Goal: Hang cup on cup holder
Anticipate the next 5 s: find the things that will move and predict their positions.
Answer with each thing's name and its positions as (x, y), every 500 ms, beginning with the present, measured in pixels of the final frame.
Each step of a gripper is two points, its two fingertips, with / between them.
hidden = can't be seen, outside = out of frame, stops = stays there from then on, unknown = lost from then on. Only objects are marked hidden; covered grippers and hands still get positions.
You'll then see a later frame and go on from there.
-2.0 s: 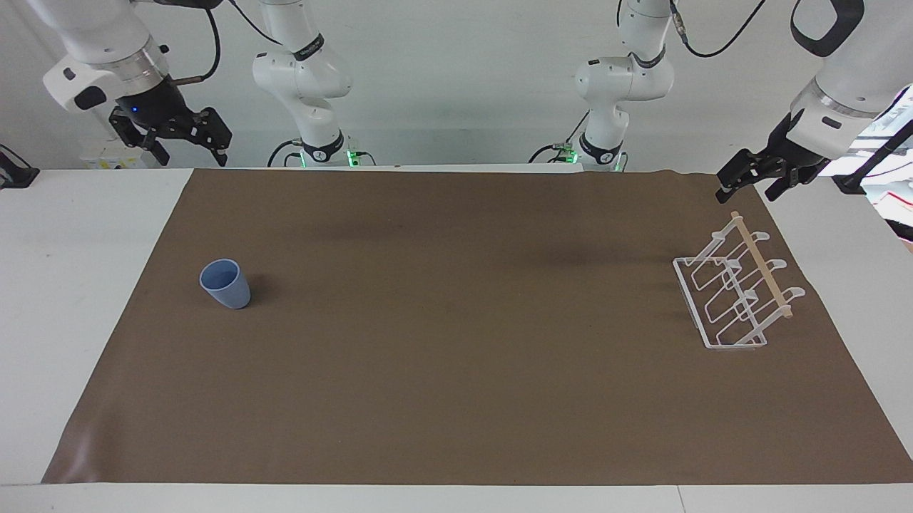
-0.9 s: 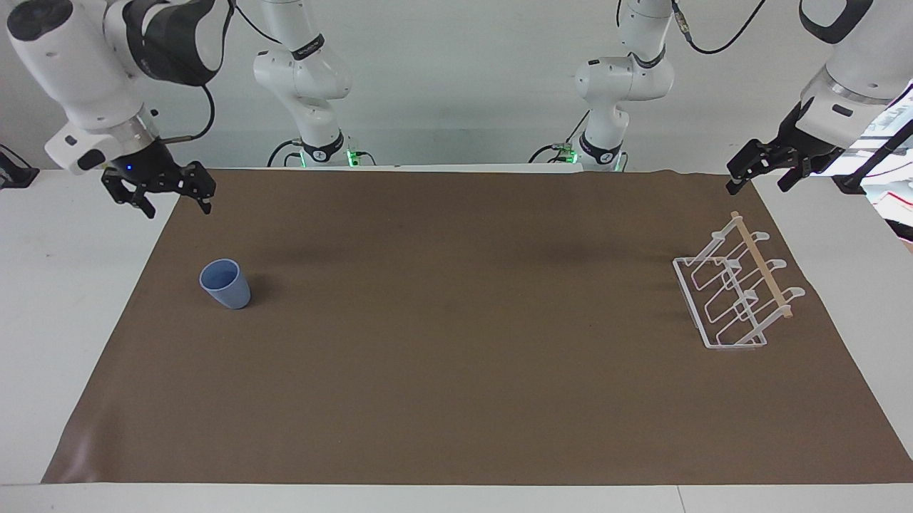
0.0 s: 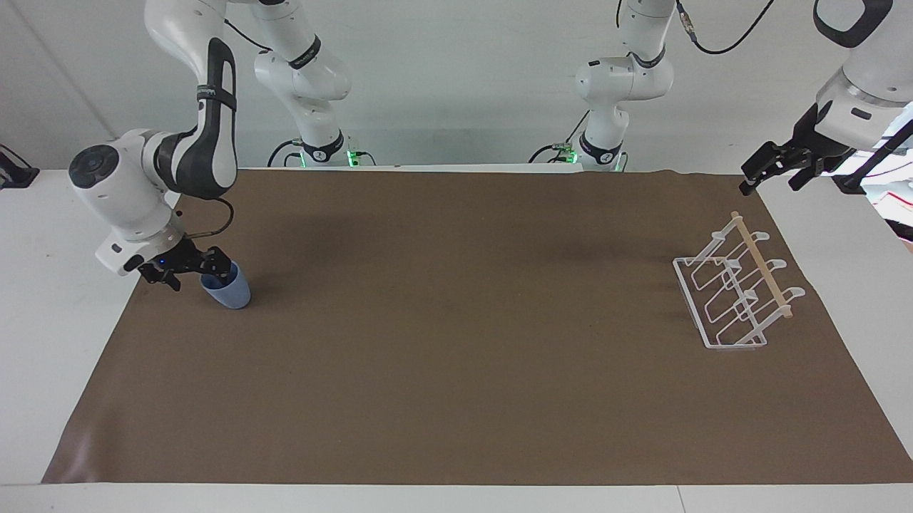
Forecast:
blue cup: (225, 284) (226, 283) (234, 278) (331, 257) (432, 236) (518, 223) (546, 209) (551, 203) stops
robot's left gripper: (747, 190)/(793, 185) (726, 187)/(773, 184) (716, 180)/(763, 178) (714, 178)/(761, 176) (698, 180)/(742, 174) (609, 199)/(629, 175) (586, 205)/(588, 171) (576, 214)/(571, 179) (565, 230)/(560, 195) stops
robot's right gripper: (180, 287)/(224, 281) (207, 291)/(223, 288) (217, 285)/(218, 285) (316, 268)/(317, 267) (419, 247)/(420, 246) (516, 229)/(517, 228) (533, 218)/(534, 218) (539, 211)/(540, 210) (541, 210)/(542, 209) (541, 210)/(542, 209) (534, 216)/(544, 210)

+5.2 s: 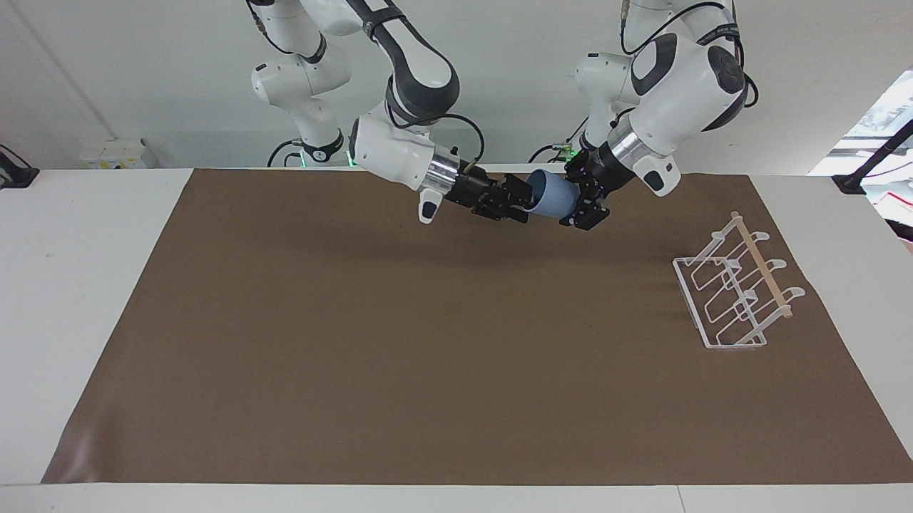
blue cup: (555, 195) (606, 200) (709, 231) (772, 270) (790, 285) (770, 283) (752, 289) (738, 305) stops
robot's left gripper: (564, 223)/(559, 197) (634, 230)/(626, 203) (744, 247)/(735, 219) (811, 287)/(805, 253) (824, 300)/(814, 267) (804, 296)/(794, 264) (789, 295)/(780, 264) (802, 299)/(787, 257) (817, 278)/(807, 231) (784, 259)/(798, 218) (712, 227)/(751, 207)
robot's right gripper: (526, 219)/(543, 209) (436, 235)/(455, 220) (284, 259)/(317, 254) (205, 212)/(251, 212) (156, 173)/(207, 176) stops

